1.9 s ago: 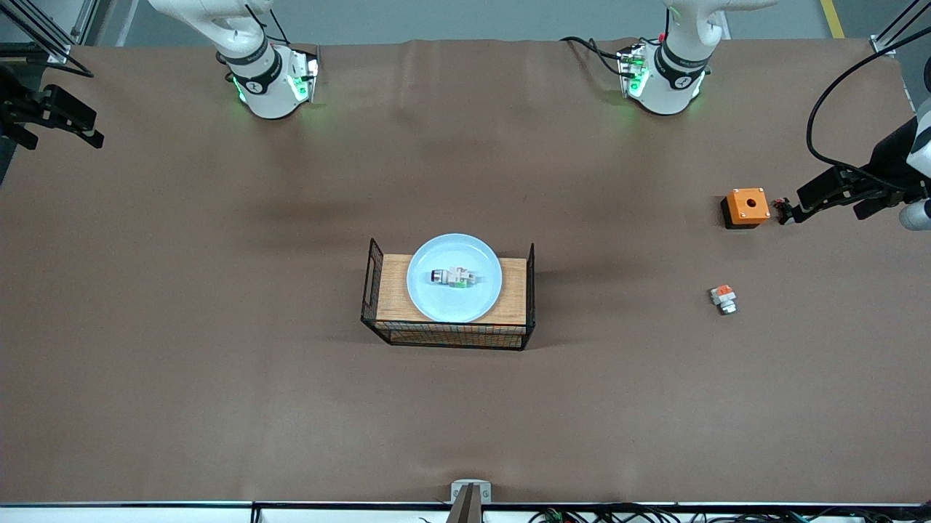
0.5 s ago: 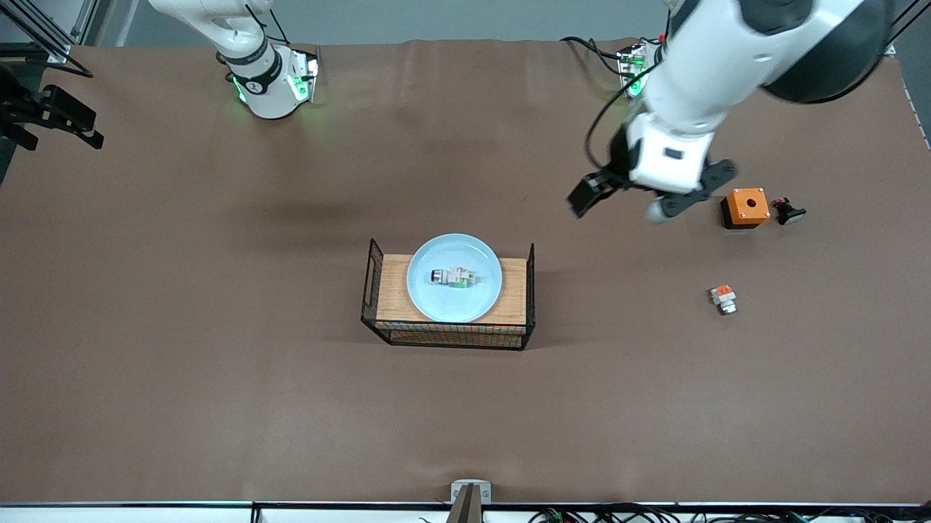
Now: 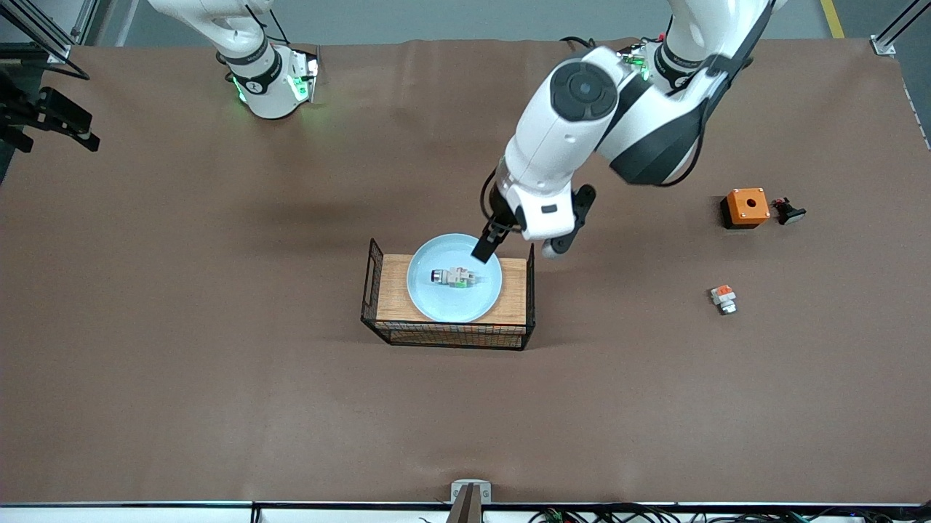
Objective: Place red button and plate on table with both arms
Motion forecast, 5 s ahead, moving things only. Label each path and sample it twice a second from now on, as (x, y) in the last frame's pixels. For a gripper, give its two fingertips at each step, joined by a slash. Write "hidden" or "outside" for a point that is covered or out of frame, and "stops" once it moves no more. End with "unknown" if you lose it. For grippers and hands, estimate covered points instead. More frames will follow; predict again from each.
small grey push button: (452, 276) (452, 276) (452, 276) (451, 275) (450, 274) (448, 273) (472, 252) (525, 231) (603, 213) (655, 208) (660, 236)
robot's left gripper: (480, 256)/(503, 218) (463, 281)/(469, 238) (460, 287)/(458, 243) (456, 285)/(455, 243) (459, 284)/(458, 261) (455, 282)/(454, 267) (461, 272)/(462, 256) (529, 249)/(533, 232) (608, 225)/(619, 213) (656, 219)/(672, 214) (668, 243)/(683, 243)
robot's right gripper: (35, 149)/(97, 148) (62, 196)/(120, 196) (68, 210)/(124, 210) (63, 212)/(121, 213) (65, 213)/(122, 215) (79, 210)/(132, 220) (125, 204)/(173, 225) (208, 184)/(246, 217) (285, 178)/(311, 218) (392, 174)/(402, 215) (441, 211)/(444, 251)

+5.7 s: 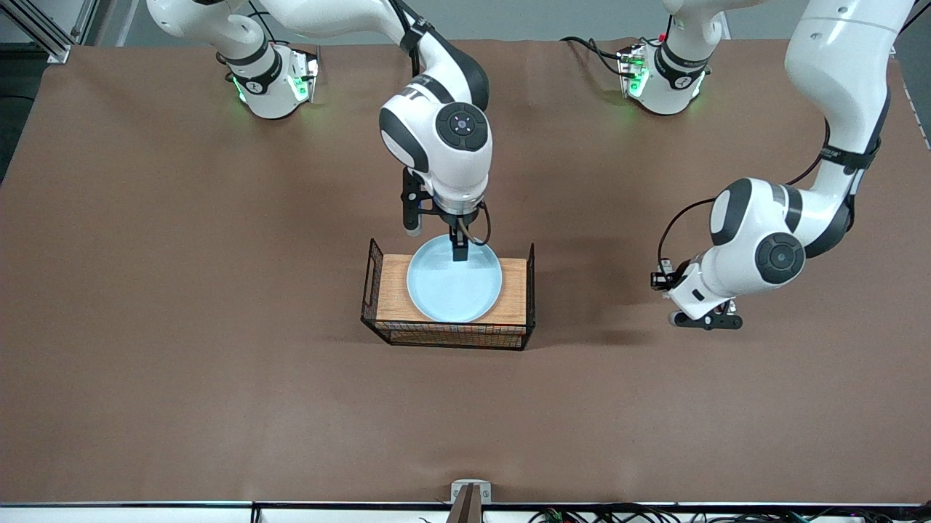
small grey push button: (666, 275) (661, 289) stops
light blue plate: (454, 278) (454, 278) (454, 278) (460, 278) (467, 269) (451, 240) (404, 213) (354, 222) (303, 231) (253, 240) (263, 249)
robot's left gripper: (657, 286)/(671, 286) (652, 300)/(666, 301) (650, 300)/(665, 302) (648, 307)/(686, 310) (689, 301)/(733, 301) (734, 278)/(782, 277) (770, 252)/(823, 248) (778, 245)/(832, 242) (777, 246)/(831, 242) (780, 247)/(835, 243) (786, 248)/(842, 244)
robot's right gripper: (456, 215)/(458, 254) (459, 217)/(460, 255) (456, 226)/(458, 253) (459, 239)/(459, 242) (463, 233)/(463, 234) (449, 188)/(449, 189) (362, 170)/(363, 172) (232, 207)/(233, 208) (232, 207)/(233, 208) (194, 220)/(195, 221) (197, 232)/(199, 232)

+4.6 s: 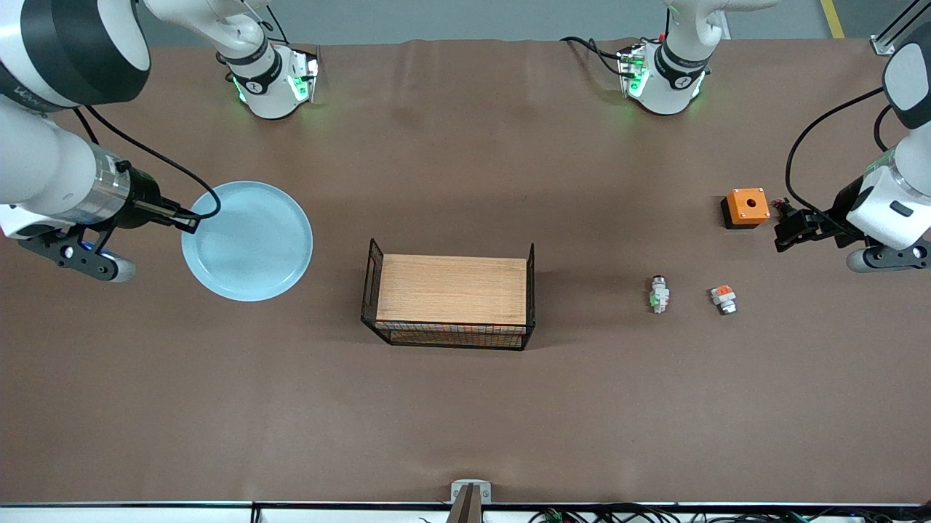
light blue plate: (247, 241) (267, 252) (245, 266) (195, 279) (200, 301) (211, 308) (216, 311) (222, 315) stops
robot's left gripper: (781, 247)/(835, 243) (787, 248)/(843, 244) (807, 241)/(866, 236) (805, 228)/(863, 223) (798, 228)/(857, 225) (801, 212)/(863, 211) stops
robot's right gripper: (194, 221)/(195, 221) (204, 241)/(205, 242) (222, 243)/(223, 244) (140, 278)/(141, 278) (158, 305)/(159, 305) (174, 313)/(175, 313) (180, 314)/(181, 314) (166, 325)/(183, 322) (126, 315)/(165, 309) (84, 244)/(137, 246) (58, 232)/(116, 237)

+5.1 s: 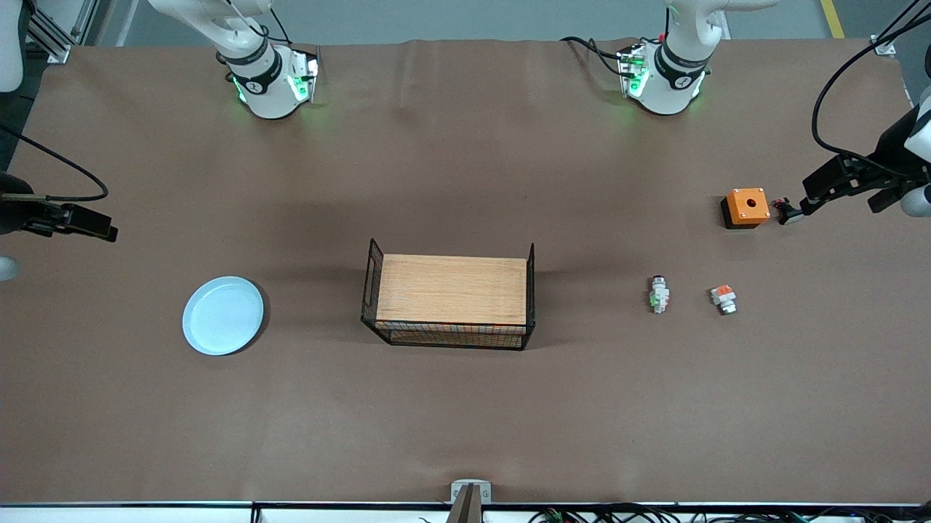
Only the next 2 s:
robot's right gripper: (55, 230)/(113, 235) (50, 203)/(111, 207) (29, 166)/(92, 171) (43, 165)/(103, 175) (39, 169)/(97, 176)

